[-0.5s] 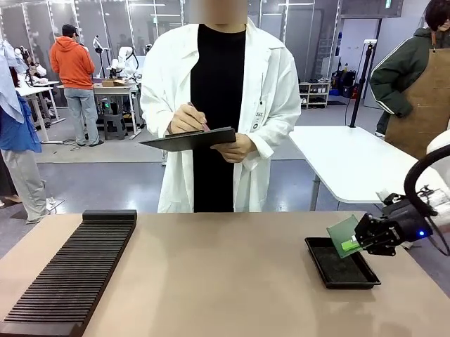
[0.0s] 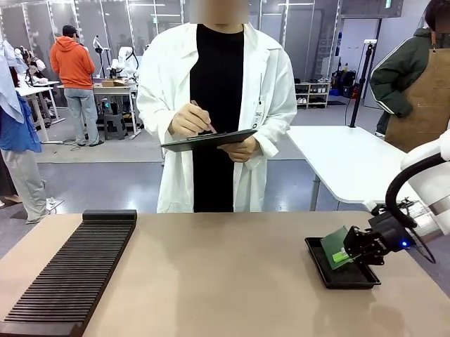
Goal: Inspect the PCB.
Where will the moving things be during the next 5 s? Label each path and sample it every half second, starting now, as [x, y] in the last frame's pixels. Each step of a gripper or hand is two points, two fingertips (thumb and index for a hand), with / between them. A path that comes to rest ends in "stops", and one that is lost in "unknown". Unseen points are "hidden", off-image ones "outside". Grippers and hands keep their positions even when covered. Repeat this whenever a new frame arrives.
green circuit board: [338, 248] [337, 252] [335, 255] [339, 259] [340, 263] stops
black clipboard with paper: [209, 140] [212, 140] [216, 140] [228, 143] [239, 144] [251, 147] [245, 155] [239, 157] [233, 157] [227, 157] [226, 144]
pink pen: [204, 117] [209, 118] [214, 119] [218, 121] [226, 122] [233, 123] [221, 121] [213, 125] [208, 130] [202, 135] [219, 139]
hand on the left: [207, 116]/[210, 123] [212, 116]/[214, 124] [217, 117]/[218, 125] [221, 118]/[222, 126] [230, 117]/[230, 126] [236, 118]/[237, 126] [222, 117]/[225, 124] [215, 121]/[218, 127] [211, 126]/[213, 132] [206, 131]/[208, 136] [217, 131]/[223, 138]
hand on the right: [238, 135]/[217, 147] [242, 135]/[221, 146] [245, 135]/[224, 145] [247, 138]/[233, 147] [256, 139]/[242, 147] [264, 142]/[254, 150] [258, 147]/[256, 159] [253, 147]/[251, 160] [248, 146]/[246, 159] [243, 145]/[241, 158] [252, 138]/[239, 152]
robot's right gripper: [337, 260]/[336, 260] [334, 262]/[333, 261] [345, 267]/[326, 252] [349, 263]/[325, 246] [364, 261]/[337, 243] [365, 262]/[338, 243] [365, 262]/[337, 244] [365, 262]/[337, 244] [376, 253]/[352, 228] outside outside

